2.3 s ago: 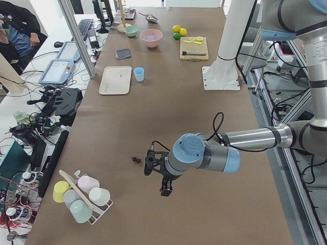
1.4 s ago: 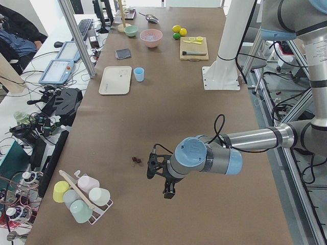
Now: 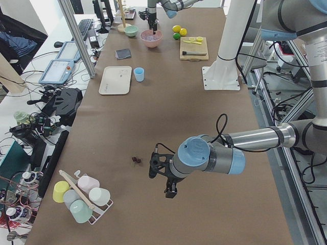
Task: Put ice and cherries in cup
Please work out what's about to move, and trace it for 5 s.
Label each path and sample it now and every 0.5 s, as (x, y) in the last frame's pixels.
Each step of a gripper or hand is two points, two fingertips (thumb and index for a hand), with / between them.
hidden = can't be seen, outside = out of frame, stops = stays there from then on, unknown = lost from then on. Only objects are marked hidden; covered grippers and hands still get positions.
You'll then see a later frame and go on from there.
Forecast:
robot's right gripper: (155, 35)/(152, 31) (154, 39)/(150, 35) (153, 40)/(151, 37) (152, 38)/(151, 37) (152, 37)/(151, 36) (154, 39)/(151, 36) (154, 41)/(152, 38) (154, 41)/(152, 37) (154, 41)/(152, 38) (153, 39)/(152, 37) (153, 37)/(152, 35)

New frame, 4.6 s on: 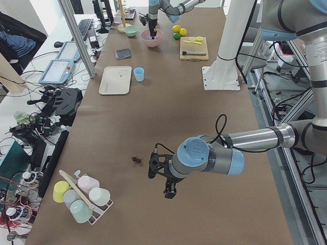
clear ice cube: (154, 39) (154, 39) (154, 39) (154, 39) (154, 39) (154, 39) (150, 44) (145, 50) (142, 57) (140, 65) (139, 70)
robot's right gripper: (153, 38)/(152, 37) (153, 38)/(153, 36) (155, 40)/(153, 36) (156, 41)/(153, 37) (156, 42)/(154, 38) (155, 41)/(154, 39) (153, 37)/(152, 36) (148, 41)/(148, 39) (142, 61)/(142, 59) (139, 69)/(139, 67) (142, 69)/(142, 66)

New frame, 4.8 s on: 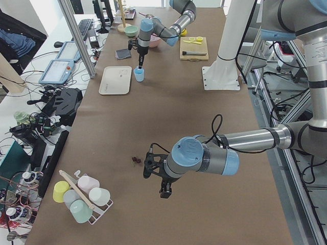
clear ice cube: hidden hidden (150, 39) (150, 39) (150, 39) (150, 39) (150, 39) (149, 40) (149, 38) (148, 34) (144, 51)
robot's right gripper: (141, 69)/(141, 67) (141, 68)/(142, 63) (143, 49)/(142, 45) (148, 36)/(147, 32) (150, 39)/(149, 34) (151, 40)/(150, 34) (151, 42)/(150, 36) (150, 43)/(149, 38) (149, 40)/(148, 37) (149, 35)/(148, 32) (146, 50)/(146, 47)

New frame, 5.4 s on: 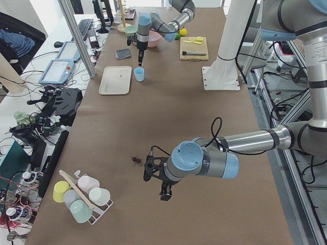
robot's left gripper: (162, 194)/(164, 173) (162, 194)/(164, 173) (162, 195)/(165, 174) (163, 195)/(165, 174) (163, 195)/(165, 174) (161, 194)/(163, 173) (149, 189)/(154, 170) (134, 180)/(142, 165) (128, 166)/(137, 153) (127, 161)/(136, 150) (129, 164)/(137, 154)
robot's right gripper: (141, 67)/(141, 63) (140, 71)/(140, 67) (139, 70)/(140, 67) (139, 71)/(140, 67) (139, 71)/(140, 66) (139, 67)/(141, 61) (145, 41)/(145, 37) (152, 17)/(149, 14) (159, 7)/(156, 3) (165, 5)/(162, 2) (166, 4)/(163, 1)

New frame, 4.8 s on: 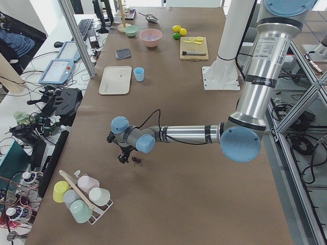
pair of dark red cherries: (136, 160) (136, 160) (133, 156) (131, 153) (131, 139) (131, 113) (132, 86) (134, 74) (136, 69) hidden hidden
human hand on the left: outside outside outside outside outside outside outside outside (11, 31)/(14, 30) (22, 30)/(25, 31) (32, 29)/(37, 32)
robot's left gripper: (128, 163)/(137, 152) (130, 164)/(137, 155) (133, 162)/(135, 159) (131, 158)/(133, 154) (126, 146)/(128, 143) (122, 115)/(124, 113) (129, 85)/(129, 82) (134, 70)/(134, 67) (135, 68)/(134, 65) (137, 67)/(136, 65) (138, 69)/(136, 62)

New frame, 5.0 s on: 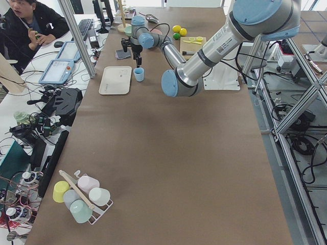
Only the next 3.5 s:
robot's left gripper: (138, 69)/(136, 62) (136, 80)/(134, 71) (133, 114)/(133, 102) (133, 149)/(136, 133) (142, 170)/(144, 152) (141, 185)/(143, 166) (139, 182)/(142, 163) (143, 178)/(146, 159)

